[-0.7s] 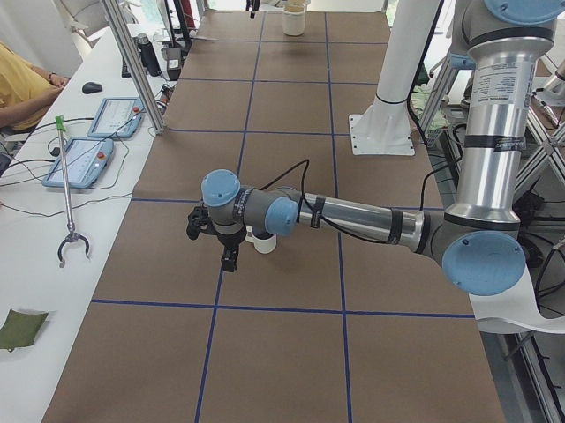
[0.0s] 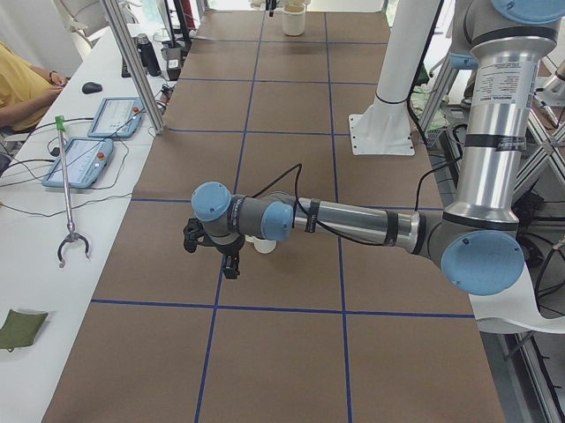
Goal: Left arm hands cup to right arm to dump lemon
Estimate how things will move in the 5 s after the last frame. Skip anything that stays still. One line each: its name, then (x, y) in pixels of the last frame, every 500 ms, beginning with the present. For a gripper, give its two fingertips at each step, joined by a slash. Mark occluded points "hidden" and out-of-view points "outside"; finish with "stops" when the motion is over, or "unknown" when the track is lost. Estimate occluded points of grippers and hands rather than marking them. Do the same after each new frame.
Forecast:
robot's left gripper: (238, 275)/(242, 246) (243, 277)/(245, 248) (233, 276)/(238, 248) (232, 277)/(236, 249) (232, 276)/(237, 248) (237, 276)/(242, 248) (240, 274)/(244, 246) (240, 271)/(243, 243) (239, 262)/(244, 234) (246, 260)/(250, 231) (247, 256)/(251, 227)
robot's right gripper: (274, 17)/(270, 11) (284, 17)/(279, 11) (283, 13)/(279, 5) (281, 6)/outside (280, 2)/outside (278, 3)/outside (279, 9)/(281, 2) stops

